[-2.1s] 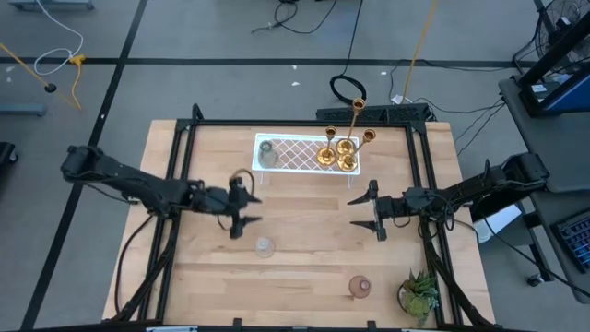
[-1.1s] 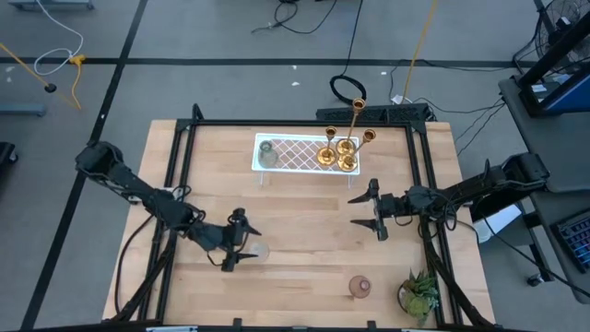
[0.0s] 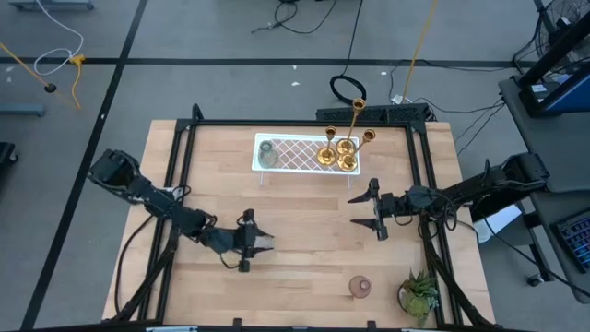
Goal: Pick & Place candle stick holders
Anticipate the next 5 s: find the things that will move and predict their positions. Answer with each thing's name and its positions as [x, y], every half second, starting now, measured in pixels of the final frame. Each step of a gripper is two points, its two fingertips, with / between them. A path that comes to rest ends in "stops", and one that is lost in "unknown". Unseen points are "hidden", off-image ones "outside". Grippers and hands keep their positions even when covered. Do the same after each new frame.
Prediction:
clear glass candle holder: [263, 243] [277, 202] [290, 160] [290, 152] [289, 152] [287, 151] stops
robot's left gripper: [274, 238]/[274, 247] [299, 196]/[300, 206] [299, 149]/[304, 158] [296, 141]/[303, 151] [297, 142]/[303, 152] [296, 140]/[303, 151] [296, 136]/[304, 148] [301, 156]/[305, 164] [307, 161]/[308, 161] [305, 153]/[305, 153] [296, 147]/[296, 147]
robot's right gripper: [350, 219]/[348, 202] [351, 218]/[348, 201] [350, 220]/[348, 203] [350, 220]/[348, 203] [350, 221]/[348, 204] [350, 221]/[348, 204] [351, 218]/[349, 202] [343, 204]/[343, 203] [338, 194]/[338, 194] stops

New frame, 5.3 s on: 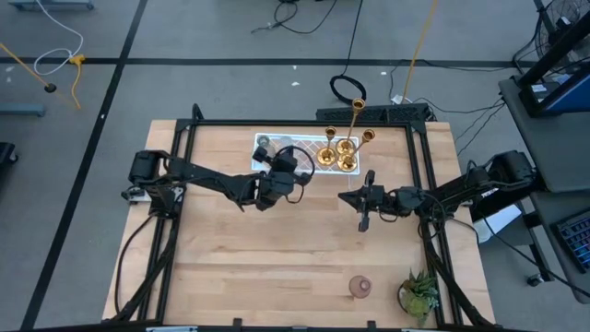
pink glass candle holder: [360, 287] [360, 287] [360, 287] [360, 287] [360, 287] [360, 287] [343, 264] [317, 234] [298, 190] [298, 169] [302, 161]
robot's left gripper: [292, 145]/[292, 145] [292, 148]/[292, 148] [289, 154]/[290, 155] [271, 164]/[272, 165] [246, 164]/[249, 172] [245, 165]/[251, 181] [245, 166]/[252, 182] stops
robot's right gripper: [338, 195]/[338, 195] [337, 212]/[337, 205] [363, 252]/[352, 238] [376, 280]/[362, 267] [361, 296]/[347, 282] [365, 300]/[352, 288] [353, 286]/[348, 280] [310, 240]/[309, 232] [290, 187]/[294, 179] [291, 164]/[295, 157] [297, 156]/[302, 149]

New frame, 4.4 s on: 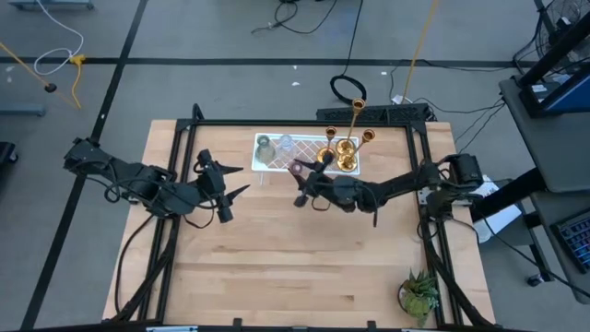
pink glass candle holder: [297, 171] [301, 163] [302, 157] [302, 154] [306, 151] [309, 151] [309, 151] [308, 152] [308, 152] [308, 151] [310, 147]
robot's left gripper: [244, 168]/[250, 184] [244, 170]/[250, 186] [244, 171]/[250, 186] [245, 173]/[250, 189] [245, 173]/[250, 189] [245, 173]/[250, 189] [245, 173]/[250, 189] [245, 174]/[250, 189] [247, 178]/[251, 194] [254, 185]/[257, 201] [255, 186]/[259, 202]
robot's right gripper: [290, 167]/[295, 160] [294, 158]/[300, 152] [296, 152]/[302, 146] [295, 151]/[301, 144] [295, 154]/[305, 142] [299, 152]/[310, 141] [298, 147]/[309, 136] [300, 152]/[309, 142] [303, 170]/[308, 165] [304, 162]/[304, 162] [303, 165]/[303, 165]

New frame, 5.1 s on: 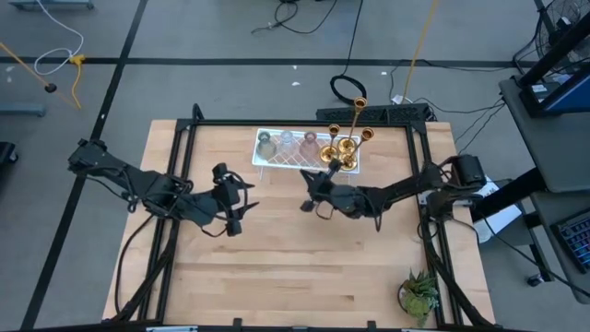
robot's left gripper: [255, 185]/[259, 201] [232, 166]/[238, 181] [239, 182]/[240, 185] [235, 203]/[235, 206] [233, 204]/[233, 208] [233, 186]/[233, 189] [234, 183]/[235, 186] stops
robot's right gripper: [302, 170]/[302, 170] [327, 193]/[327, 193] [361, 197]/[361, 197] [371, 205]/[371, 205] [375, 218]/[375, 218] [371, 210]/[371, 210] [368, 203]/[368, 203] stops

